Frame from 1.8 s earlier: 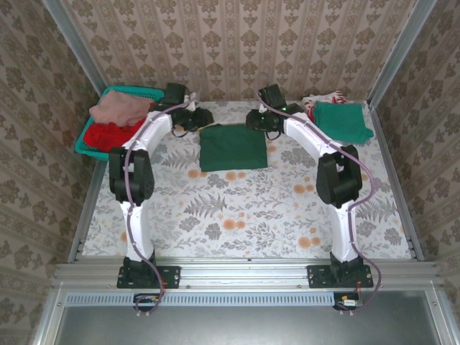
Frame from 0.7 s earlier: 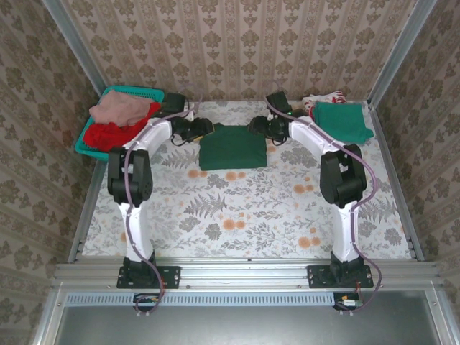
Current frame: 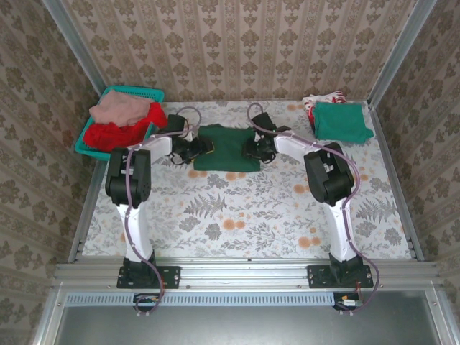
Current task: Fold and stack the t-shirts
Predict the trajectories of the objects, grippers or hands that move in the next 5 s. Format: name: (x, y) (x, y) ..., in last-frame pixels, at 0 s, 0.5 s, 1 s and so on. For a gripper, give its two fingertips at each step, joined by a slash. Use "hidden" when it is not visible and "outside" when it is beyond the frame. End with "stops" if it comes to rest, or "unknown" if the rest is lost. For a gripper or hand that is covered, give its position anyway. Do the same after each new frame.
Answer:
dark green t-shirt: (226, 149) (224, 162) (224, 162) (228, 158) (255, 142) (298, 120) (318, 114) (332, 112) (339, 112) (336, 114) (309, 117)
teal folded t-shirt: (341, 122) (341, 122) (341, 122) (341, 122) (341, 122) (341, 122) (347, 122) (355, 121) (360, 121) (359, 122) (333, 124)
red and white patterned t-shirt: (330, 114) (330, 114) (330, 114) (330, 114) hidden hidden hidden hidden hidden (349, 113) hidden
robot's left gripper: (199, 158)/(211, 151) (194, 159)/(206, 153) (195, 160)/(207, 154) (196, 160)/(207, 154) (195, 164)/(206, 158) (193, 165)/(204, 159) (191, 166)/(202, 160) (190, 169)/(201, 162) (247, 135)/(260, 132) (261, 143)/(273, 139) (228, 139)/(239, 133)
robot's right gripper: (245, 154)/(254, 157) (248, 167)/(262, 170) (247, 166)/(259, 170) (249, 161)/(251, 162) (291, 117)/(292, 117) (312, 98)/(313, 98) (341, 95)/(342, 95) (370, 99)/(371, 99) (366, 110)/(367, 110) (357, 116)/(358, 116) (325, 120)/(326, 120)

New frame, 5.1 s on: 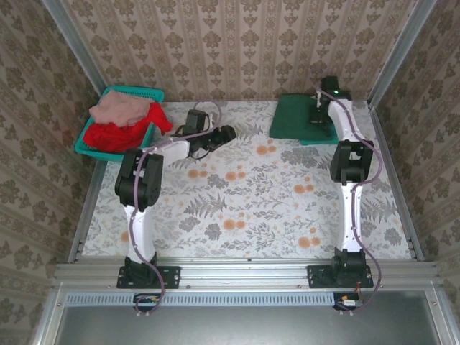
dark green t-shirt: (302, 117) (254, 137) (255, 137) (263, 134) (276, 123) (279, 136) (279, 139) (279, 139) (280, 139) (281, 139) (298, 131)
teal folded t-shirt: (326, 125) (278, 145) (278, 146) (279, 146) (279, 146) (279, 146) (279, 146) (279, 146) (279, 146) (281, 145) (298, 138)
red and white patterned t-shirt: hidden hidden hidden (270, 136) (270, 136) (270, 136) (270, 136) (269, 137) (269, 138) (271, 138) (287, 130)
robot's left gripper: (224, 142)/(235, 135) (217, 136)/(227, 129) (225, 145)/(234, 140) (235, 147)/(235, 147) (246, 125)/(247, 125) (251, 149)/(255, 147) (241, 149)/(249, 146) (242, 161)/(247, 160) (228, 165)/(233, 163) (211, 165)/(216, 162) (207, 165)/(213, 162)
robot's right gripper: (317, 121)/(318, 121) (275, 139)/(275, 139) (279, 131)/(280, 131) (282, 133)/(282, 133) (300, 113)/(301, 113) (304, 132)/(305, 132) (308, 130)/(320, 133) (275, 124)/(286, 126) (272, 124)/(293, 126) (256, 145)/(279, 142) (274, 140)/(297, 137)

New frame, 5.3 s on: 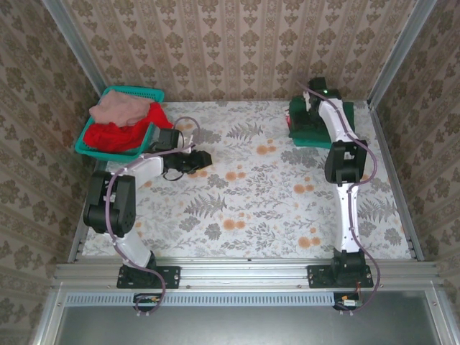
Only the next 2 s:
dark green t-shirt: (321, 120) (344, 119) stops
teal folded t-shirt: (321, 128) (341, 127) stops
red and white patterned t-shirt: (310, 120) (331, 119) stops
robot's left gripper: (207, 165)/(213, 163) (204, 166)/(210, 163) (195, 161)/(205, 157) (147, 162)/(169, 152) (136, 184)/(160, 180)
robot's right gripper: (298, 128)/(320, 124) (321, 126)/(343, 124) (319, 119)/(343, 117) (312, 143)/(339, 143) (313, 174)/(339, 177)

